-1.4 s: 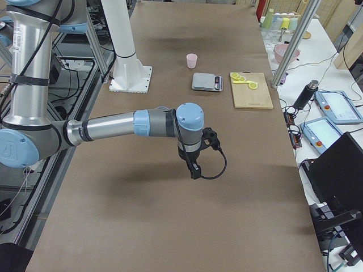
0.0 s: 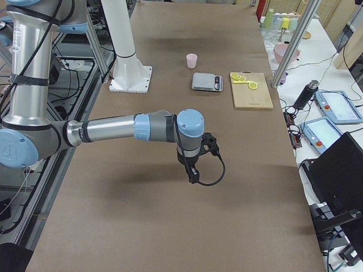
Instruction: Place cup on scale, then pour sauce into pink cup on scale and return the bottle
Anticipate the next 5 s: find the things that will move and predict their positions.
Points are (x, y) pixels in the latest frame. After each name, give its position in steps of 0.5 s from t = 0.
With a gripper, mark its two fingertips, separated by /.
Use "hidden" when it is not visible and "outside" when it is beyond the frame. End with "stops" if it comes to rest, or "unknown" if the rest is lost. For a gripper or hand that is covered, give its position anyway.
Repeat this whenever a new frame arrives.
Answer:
pink cup: (192, 61) (192, 61) (192, 61) (192, 61) (192, 61) (192, 62) (192, 63) (195, 66) (200, 69) (206, 73) (209, 75)
robot's left gripper: (200, 6)/(197, 8) (200, 11)/(200, 11) (199, 27)/(201, 27) (192, 44)/(193, 46) (189, 53)/(190, 56) (188, 60)/(189, 63) (187, 64)/(187, 64) (193, 69)/(193, 69) (201, 73)/(201, 73) (203, 73)/(203, 74) (210, 62)/(213, 67)
robot's right gripper: (183, 162)/(192, 181) (183, 156)/(192, 174) (183, 143)/(191, 161) (184, 139)/(191, 157) (184, 138)/(192, 157) (184, 138)/(191, 157) (184, 138)/(191, 156) (184, 138)/(191, 156) (184, 139)/(191, 157) (182, 139)/(190, 155) (181, 137)/(193, 150)

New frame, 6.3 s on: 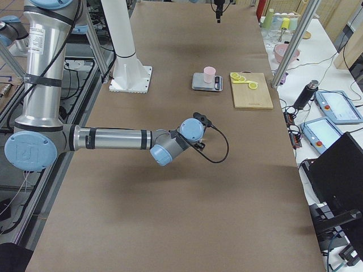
robot's left gripper: (219, 23)/(217, 29) (221, 9)/(217, 15) (221, 7)/(218, 13) (222, 5)/(219, 11) (223, 4)/(219, 10) (223, 3)/(220, 9) stops
robot's right gripper: (183, 136)/(197, 146) (188, 136)/(202, 146) (194, 145)/(206, 157) (193, 148)/(204, 160) (189, 140)/(200, 151) (188, 133)/(198, 143) (189, 132)/(199, 142) (188, 132)/(197, 141) (189, 130)/(198, 139) (196, 128)/(204, 138) (197, 124)/(205, 133)

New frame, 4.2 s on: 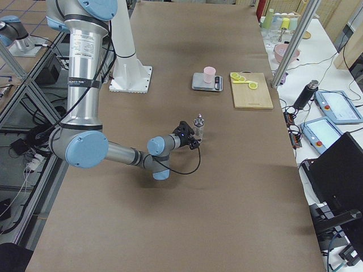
clear glass sauce bottle with metal spout: (198, 130) (198, 128) (199, 125) (204, 112) (206, 100) (208, 92) (210, 83) (210, 82) stops
robot's left gripper: (225, 2)/(222, 8) (226, 1)/(222, 8) (226, 1)/(222, 8) (226, 1)/(222, 8) (225, 2)/(222, 8) (225, 2)/(221, 8) (221, 2)/(217, 8) (219, 4)/(215, 9) (218, 5)/(215, 9) stops
robot's right gripper: (192, 130)/(200, 140) (197, 126)/(205, 135) (198, 123)/(205, 131) (202, 113)/(208, 120) (208, 94)/(214, 100) (213, 87)/(218, 90) (211, 89)/(216, 89) (209, 90)/(214, 87) (210, 88)/(215, 83) (211, 86)/(217, 80) (214, 86)/(220, 79)

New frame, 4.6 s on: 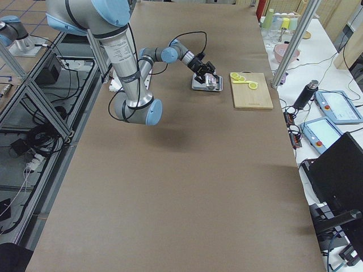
clear glass sauce bottle with metal spout: (210, 81) (212, 80) (213, 80) (214, 81) (214, 91) (214, 114) (214, 135) (212, 142) (210, 149) (208, 153) (205, 155)
robot's right gripper: (212, 86)/(218, 79) (215, 86)/(221, 79) (215, 85)/(221, 77) (212, 88)/(219, 84) (215, 94)/(221, 94) (214, 108)/(220, 114) (215, 136)/(221, 145) (214, 145)/(220, 155) (211, 148)/(217, 157) (208, 151)/(213, 161) (203, 149)/(211, 162)

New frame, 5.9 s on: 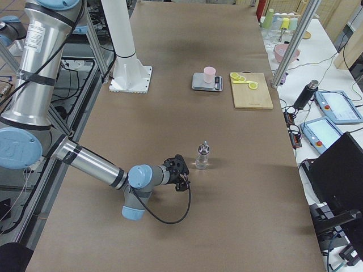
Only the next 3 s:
robot's left gripper: (217, 4)/(214, 8) (216, 4)/(214, 8) (215, 4)/(212, 9) (209, 6)/(207, 10) (206, 3)/(206, 8) (205, 3)/(205, 8) (207, 2)/(207, 6)
robot's right gripper: (182, 166)/(189, 183) (189, 191)/(195, 211) (201, 195)/(205, 216) (208, 185)/(215, 206) (197, 182)/(203, 204) (193, 183)/(199, 205) (190, 183)/(195, 205)

